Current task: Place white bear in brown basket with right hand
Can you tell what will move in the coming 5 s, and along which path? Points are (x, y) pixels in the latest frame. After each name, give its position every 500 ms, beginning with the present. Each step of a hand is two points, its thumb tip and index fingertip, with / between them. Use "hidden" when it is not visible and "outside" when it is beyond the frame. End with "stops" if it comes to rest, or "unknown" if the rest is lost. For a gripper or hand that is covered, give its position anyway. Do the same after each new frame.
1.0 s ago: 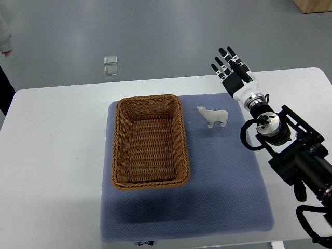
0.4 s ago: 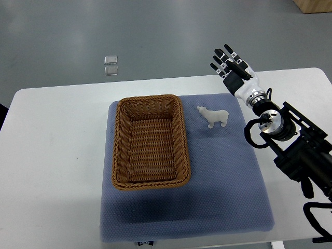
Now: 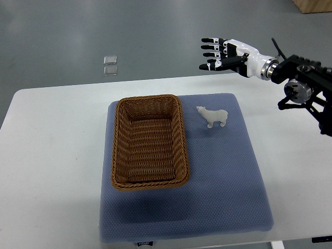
white toy bear: (213, 117) (213, 117) (213, 117) (218, 113) (222, 109) (226, 105) (222, 56) (178, 59) (149, 97) (157, 111) (156, 111)
black and white robot hand: (200, 67)/(202, 40) (223, 95)/(205, 70) (210, 112)/(195, 87) (214, 111)/(201, 94) (217, 111)/(207, 101) (220, 110)/(213, 108) (216, 63)/(206, 61) (174, 67)/(164, 66) (144, 105)/(136, 102) (151, 118)/(144, 114) (150, 118)/(143, 114)

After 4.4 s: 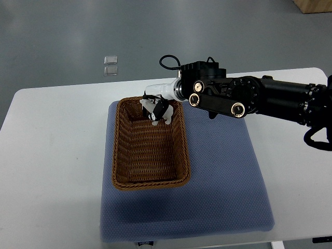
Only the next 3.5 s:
white toy bear: (158, 111) (156, 111) (155, 110) (153, 114) (149, 126) (145, 137) stops
black and white robot hand: (151, 118)/(145, 114) (150, 118)/(143, 114) (148, 117)/(142, 113) (147, 121)/(139, 114) (146, 131)/(136, 116) (145, 141)/(133, 118) (134, 125)/(122, 99) (139, 78)/(136, 53)

